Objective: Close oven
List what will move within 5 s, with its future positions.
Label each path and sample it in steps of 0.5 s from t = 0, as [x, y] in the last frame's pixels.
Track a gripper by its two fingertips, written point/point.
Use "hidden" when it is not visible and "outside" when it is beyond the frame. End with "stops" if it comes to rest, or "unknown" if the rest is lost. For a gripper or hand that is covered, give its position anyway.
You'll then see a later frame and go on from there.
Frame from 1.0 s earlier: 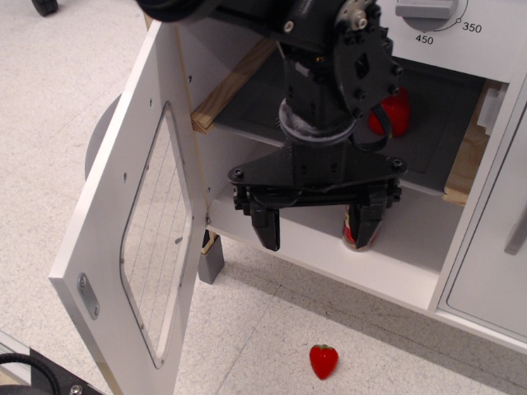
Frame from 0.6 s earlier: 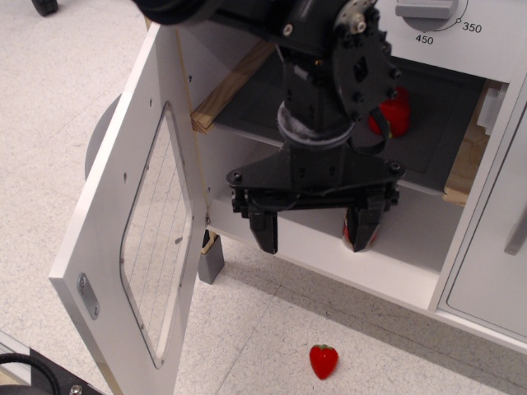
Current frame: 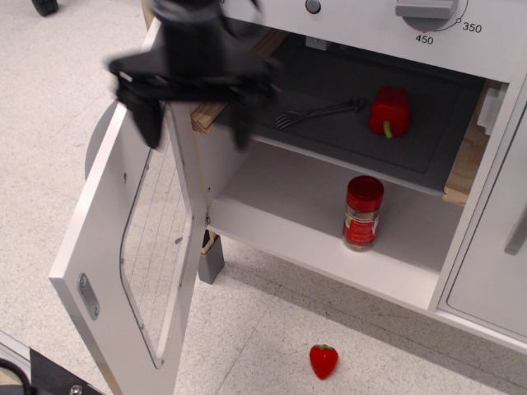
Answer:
white oven door with window and gray handle: [137, 237] [137, 237] [137, 237] [155, 236] [226, 225] [283, 202] [298, 190] [298, 190] [298, 190] [309, 177] [321, 161]
black two-finger gripper: [152, 147]/[241, 149] [78, 116]/[159, 126] [78, 146]/[154, 154] [119, 157]/[198, 160] [201, 170]/[276, 160] [286, 138]/[360, 114] [305, 128]/[384, 102] [269, 203]/[358, 192] [302, 282]/[380, 292] [335, 244]/[409, 252] [365, 205]/[431, 209]

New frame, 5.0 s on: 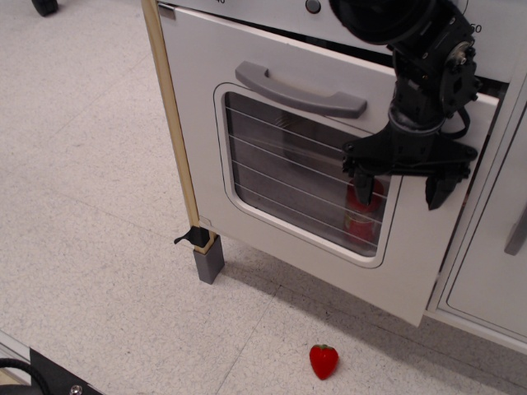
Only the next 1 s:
black two-finger gripper: [365, 205]/[431, 209] [363, 190]/[429, 192] [368, 181]/[433, 183]

